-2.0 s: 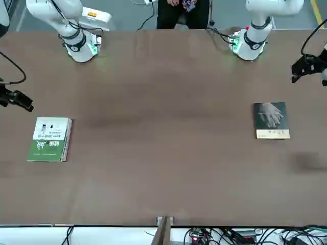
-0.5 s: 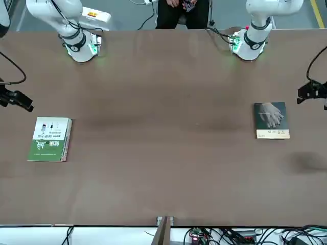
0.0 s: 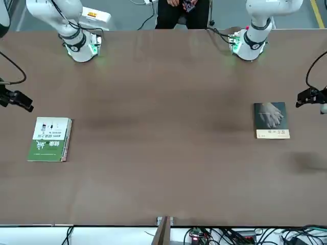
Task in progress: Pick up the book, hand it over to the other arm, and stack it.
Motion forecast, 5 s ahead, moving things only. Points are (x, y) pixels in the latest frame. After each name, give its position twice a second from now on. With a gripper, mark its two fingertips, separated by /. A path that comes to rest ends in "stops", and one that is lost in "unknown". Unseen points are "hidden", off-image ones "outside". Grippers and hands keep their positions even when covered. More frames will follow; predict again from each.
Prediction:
right gripper: (296, 107)/(320, 113) (297, 107)/(319, 115) (298, 107)/(318, 116) (298, 108)/(316, 118) (297, 111)/(313, 121) (295, 112)/(309, 122) (292, 113)/(305, 123) (289, 113)/(300, 123) (286, 114)/(296, 123) (285, 115)/(295, 125) (284, 117)/(294, 126)

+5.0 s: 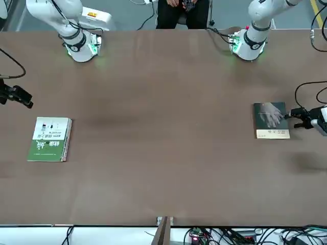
right gripper: (284, 117)/(294, 126) (283, 118)/(292, 127) (282, 119)/(291, 128) (283, 120)/(291, 129) (284, 121)/(291, 130) (283, 121)/(289, 131) (282, 122)/(288, 131) (281, 122)/(287, 132) (279, 124)/(285, 133) stops

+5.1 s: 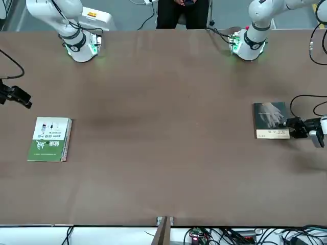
dark book with hands on cover: (271, 120) (271, 120) (269, 120) (268, 119) (269, 119) (269, 119) (269, 118) (270, 117) (266, 116) (262, 116) (250, 114)
right gripper: (278, 125)/(285, 133) (277, 126)/(284, 133) (278, 127)/(282, 132) (278, 128)/(280, 131) (280, 127)/(282, 130) (280, 127)/(282, 130) (281, 126)/(282, 129) (282, 125)/(283, 128) (278, 125)/(279, 128) (273, 126)/(274, 129) (263, 126)/(264, 129)

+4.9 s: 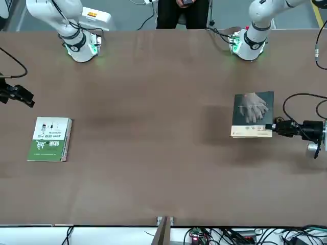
dark book with hands on cover: (253, 114) (241, 112) (221, 111) (201, 110) (181, 107) (157, 105) (140, 105) (131, 106) (121, 105) (112, 105) (108, 104)
left gripper: (34, 105)/(32, 107) (35, 104)/(34, 106) (43, 103)/(41, 104) (51, 101)/(49, 103) (58, 101)/(57, 102) (69, 101)/(68, 103) (75, 96)/(77, 99) (76, 95)/(80, 101) (77, 97)/(85, 104) (79, 98)/(87, 105) (78, 99)/(87, 106)
right gripper: (265, 127)/(267, 129) (253, 126)/(255, 129) (233, 125)/(235, 128) (213, 124)/(215, 127) (193, 121)/(194, 124) (168, 117)/(169, 119) (151, 115)/(152, 118) (142, 116)/(144, 119) (132, 115)/(134, 117) (123, 114)/(124, 116) (118, 113)/(119, 116)

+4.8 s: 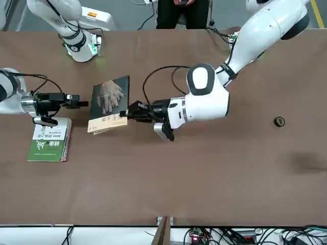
dark book with hands on cover: (109, 105) (105, 104) (104, 104) (104, 103) (104, 103) (104, 103) (103, 103) (104, 103) (105, 104) (106, 105) (102, 104)
left gripper: (80, 97)/(88, 104) (77, 101)/(86, 108) (77, 103)/(87, 110) (76, 105)/(86, 112) (79, 106)/(89, 112) (83, 106)/(92, 112) (88, 107)/(94, 111) (92, 108)/(95, 111) (93, 109)/(95, 111) (93, 109)/(95, 111) (89, 108)/(90, 110)
right gripper: (120, 114)/(121, 116) (115, 112)/(117, 115) (115, 113)/(116, 115) (114, 112)/(116, 115) (114, 112)/(115, 114) (114, 112)/(115, 114) (114, 112)/(115, 115) (114, 113)/(115, 115) (113, 112)/(117, 117) (113, 111)/(120, 121) (113, 113)/(125, 126)

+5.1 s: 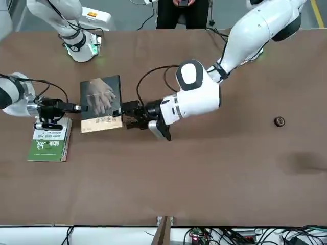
dark book with hands on cover: (101, 104) (88, 104) (63, 106) (47, 110) (39, 114) (35, 119) (33, 126) (32, 131) (32, 134) (35, 135) (40, 136)
left gripper: (88, 108)/(89, 110) (74, 108)/(75, 110) (49, 109)/(50, 111) (34, 112)/(35, 114) (26, 116)/(27, 118) (22, 121)/(23, 123) (21, 127)/(22, 129) (20, 132)/(21, 134) (20, 134)/(21, 136) (24, 135)/(25, 137) (29, 136)/(30, 138)
right gripper: (113, 113)/(126, 127) (130, 127)/(145, 140) (145, 127)/(163, 140) (163, 131)/(183, 144) (178, 135)/(199, 148) (186, 138)/(208, 150) (199, 140)/(221, 152) (218, 140)/(240, 152) (234, 138)/(257, 150) (246, 132)/(270, 143) (250, 117)/(274, 126)

